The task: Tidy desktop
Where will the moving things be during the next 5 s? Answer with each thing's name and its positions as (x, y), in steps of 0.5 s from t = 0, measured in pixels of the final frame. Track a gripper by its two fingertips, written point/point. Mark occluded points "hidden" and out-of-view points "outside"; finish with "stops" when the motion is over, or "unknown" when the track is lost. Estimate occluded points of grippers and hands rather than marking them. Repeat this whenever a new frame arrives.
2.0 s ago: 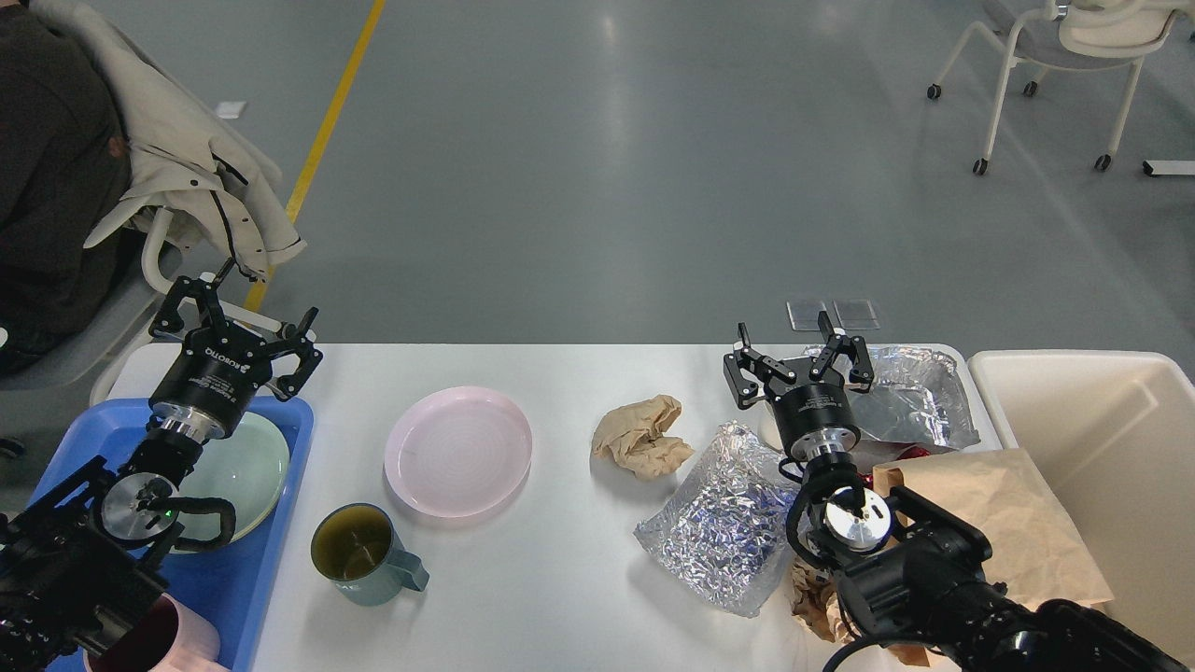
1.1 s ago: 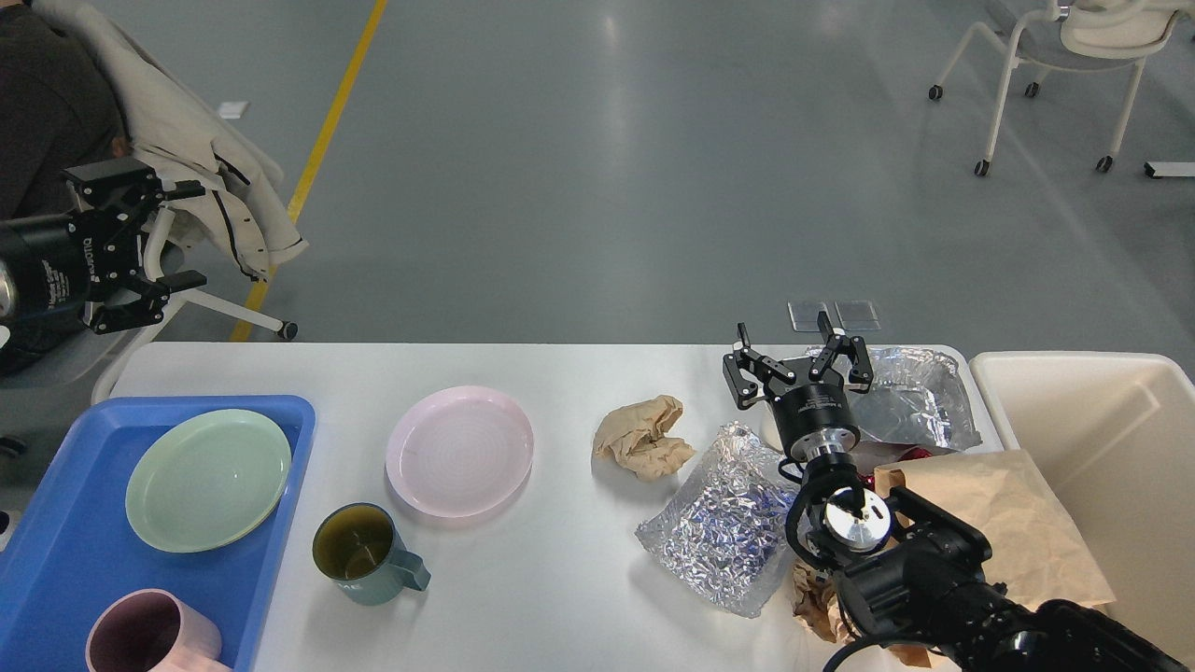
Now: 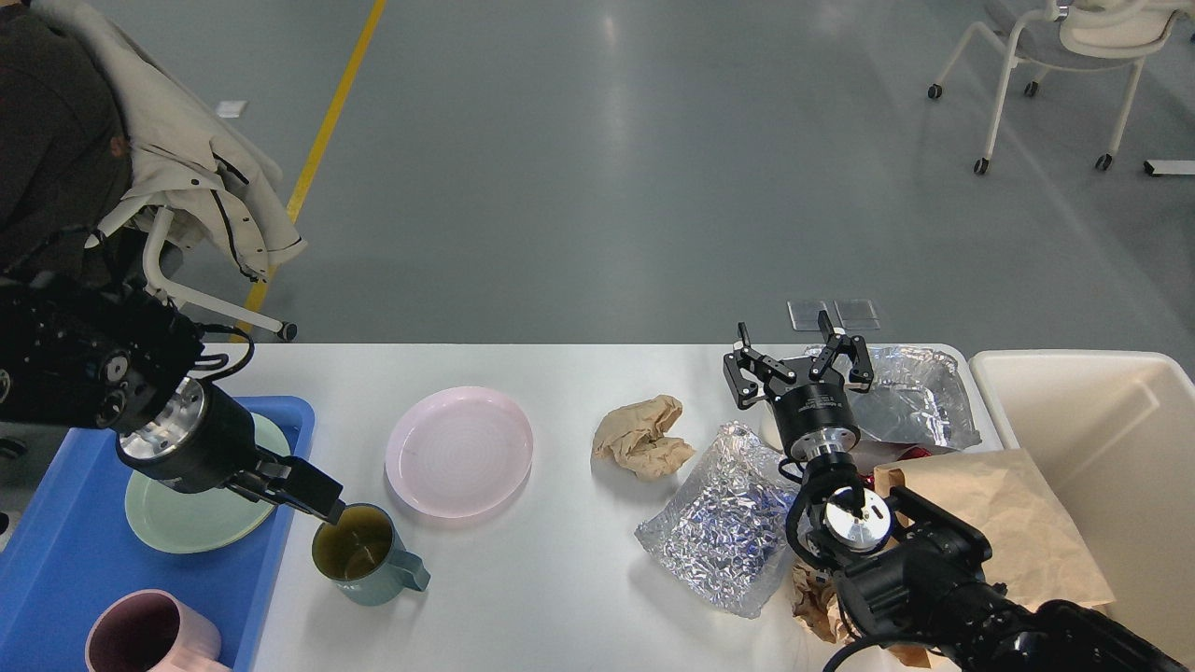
teal mug: (366, 554) (366, 554) (365, 565) (363, 547) (202, 403) (4, 459) hidden (5, 563) (36, 615) (30, 633) (30, 633)
robot's left gripper: (333, 508)/(272, 492) (334, 531)/(292, 518) (333, 550)/(326, 547) (338, 534)/(338, 534) (130, 354)/(130, 354) outside outside outside outside (10, 627)/outside (32, 563)/outside

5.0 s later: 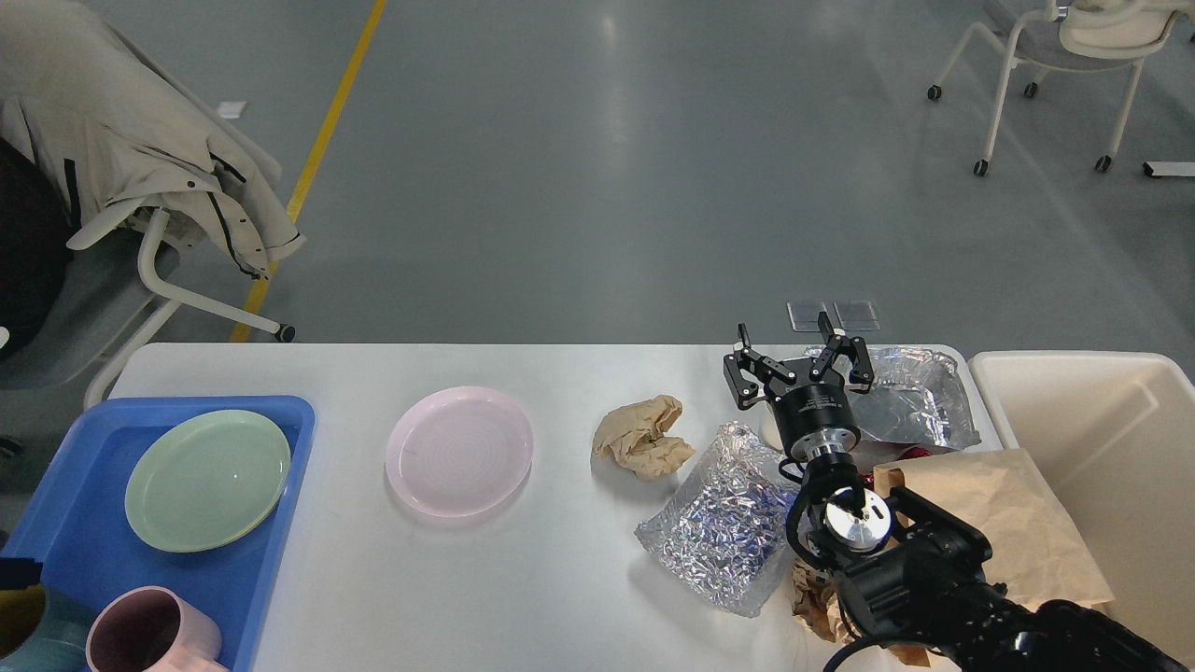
pink plate: (459, 454) (459, 454) (459, 454) (459, 454) (459, 454) (459, 454) (459, 454) (458, 455) (451, 466) (448, 470) (468, 431)
robot's left gripper: (35, 572)/outside (41, 257)/outside (411, 238)/(347, 233) (417, 410)/(359, 402) (390, 425)/(337, 423) (393, 442)/(353, 439) (405, 439)/(373, 434) (392, 449)/(370, 444) (388, 451)/(386, 450) (387, 454)/(387, 454) (404, 390)/(404, 390)

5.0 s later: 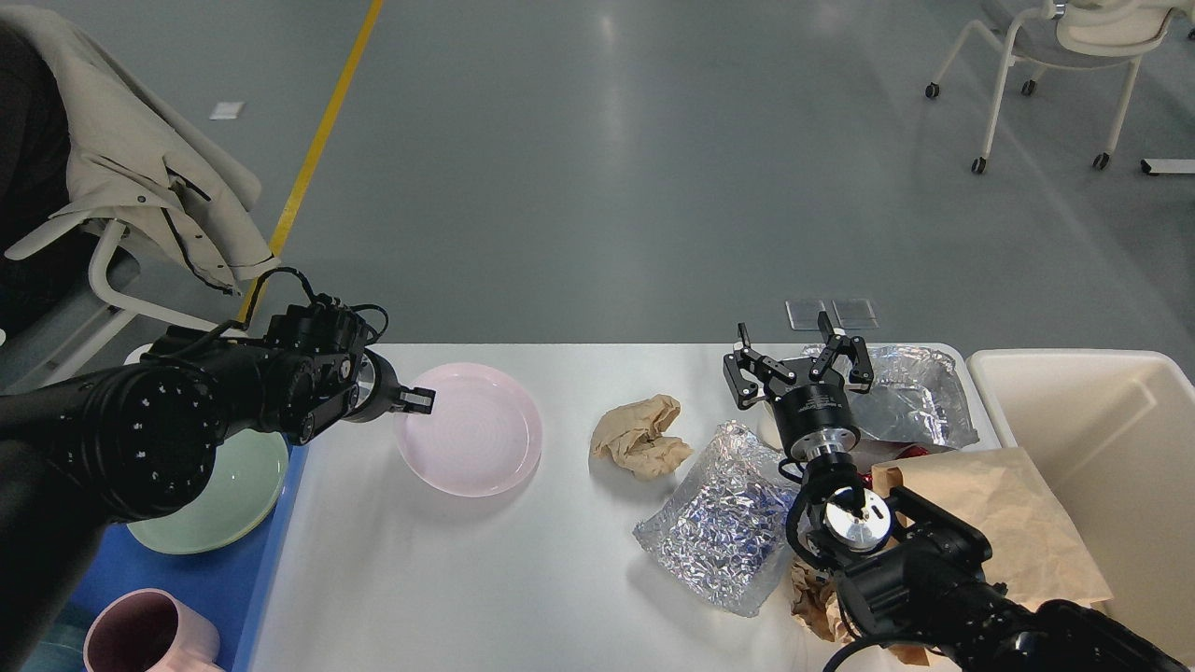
pink plate: (469, 429) (461, 292) (250, 333) (151, 435) (159, 466) (192, 474) (204, 479) stops
robot's left gripper: (404, 387)/(404, 387) (376, 260)/(376, 260) (147, 252)/(147, 252) (53, 438)/(53, 438) (77, 432)/(77, 432) (117, 459)/(114, 459) (152, 451)/(92, 451) (175, 210)/(115, 228) outside/(234, 83) (280, 133)/(352, 194) (298, 166)/(376, 212)

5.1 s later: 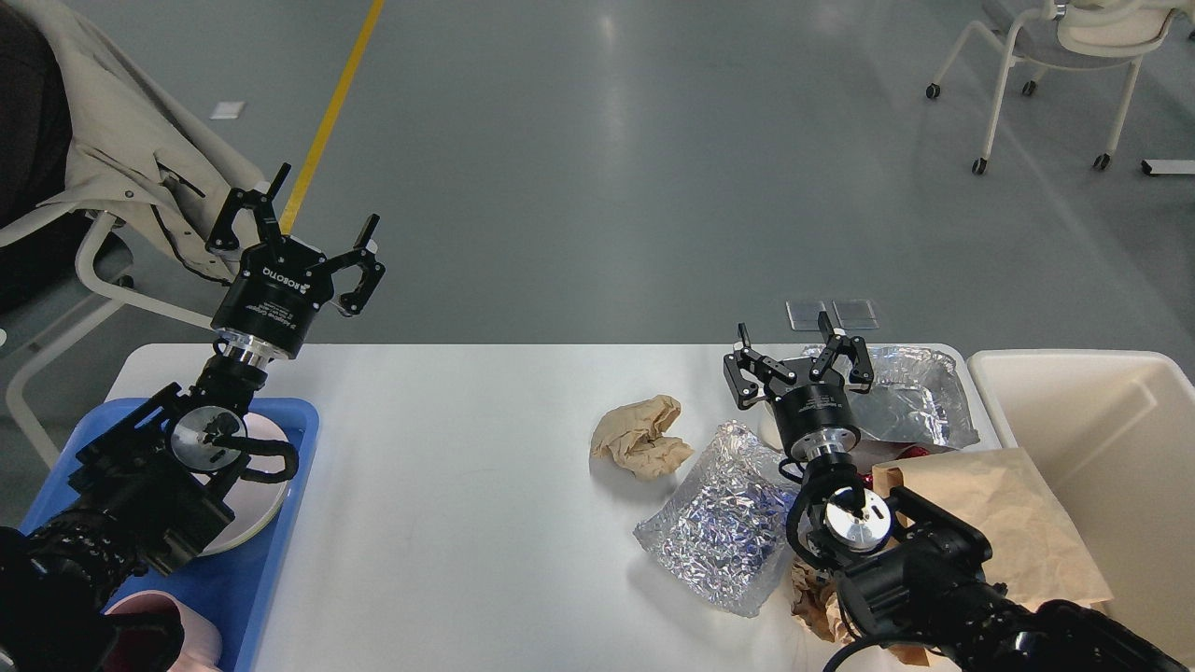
robot's left gripper: (296, 159)/(374, 206) (288, 148)/(368, 194) (283, 155)/(363, 199) (276, 213)/(355, 254) (279, 242)/(355, 282) (267, 253)/(345, 291) (261, 258)/(338, 299) stops
robot's right gripper: (817, 304)/(743, 315) (817, 304)/(743, 315) (817, 304)/(743, 315) (817, 304)/(743, 315) (817, 304)/(743, 315) (817, 304)/(743, 316) (817, 304)/(743, 315) (817, 304)/(743, 315) (824, 304)/(749, 313) (835, 161)/(751, 180) (907, 98)/(815, 111)

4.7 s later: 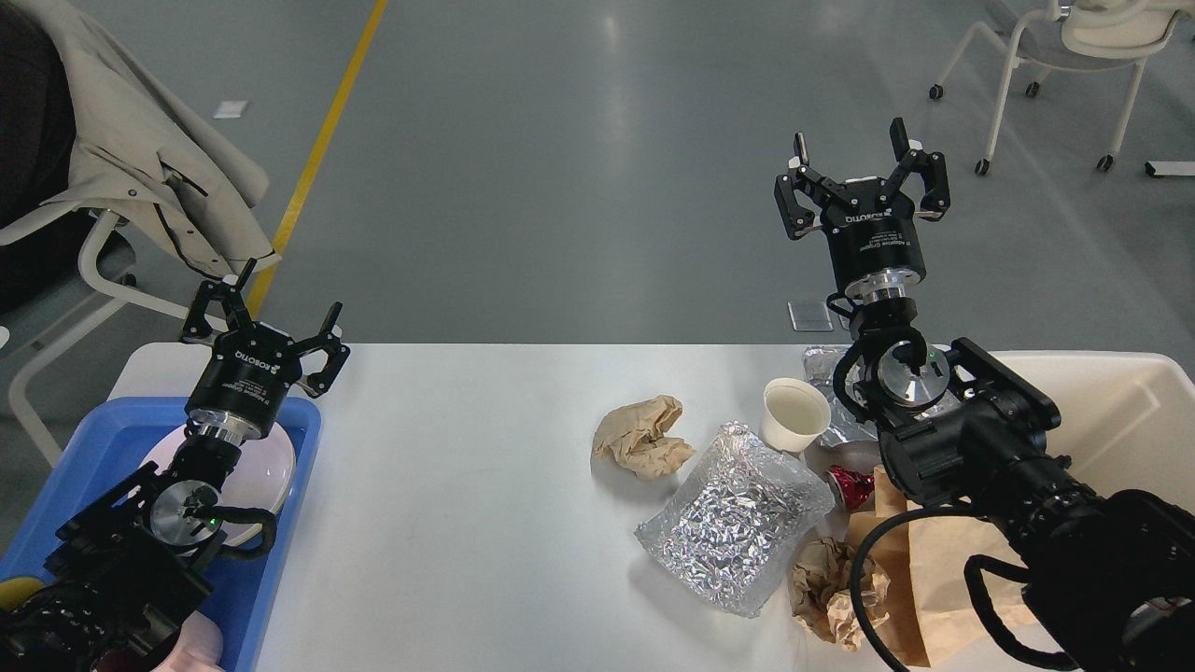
robot's right gripper: (891, 107)/(800, 122) (935, 86)/(841, 96) (1008, 147)/(914, 148) (783, 63)/(756, 148) (769, 200)/(849, 208) (891, 229)/(1005, 227) (960, 394)/(1066, 403) (1072, 501)/(1174, 513) (1022, 534)/(1109, 565) (1026, 563)/(1054, 574) (1031, 566)/(1031, 566)

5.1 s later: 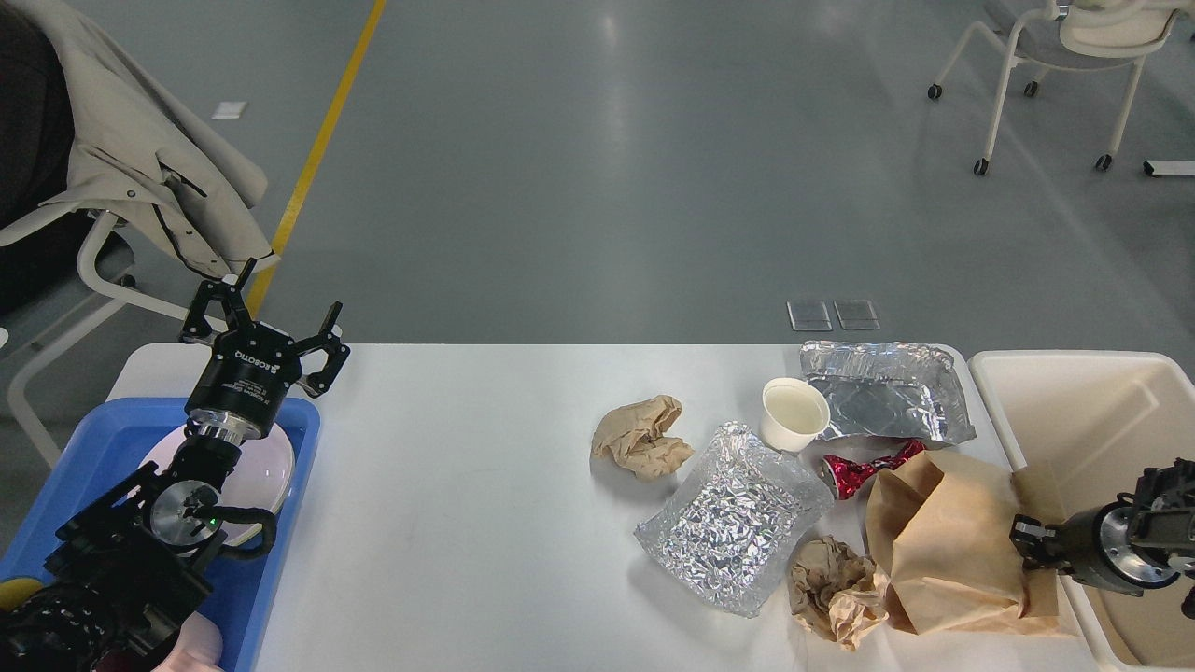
brown paper bag: (962, 547) (1022, 397) (1082, 246) (1131, 315) (1165, 477) (1152, 519) (1144, 554) (1139, 579) stops
crushed red can: (874, 469) (888, 457) (903, 446) stops
robot's right gripper: (1034, 564)/(1034, 564) (1125, 407)/(1125, 407) outside outside outside outside (996, 320)/(1088, 333) (866, 239)/(974, 244) (914, 362)/(1004, 367) (879, 392)/(943, 431) (890, 410)/(941, 459)

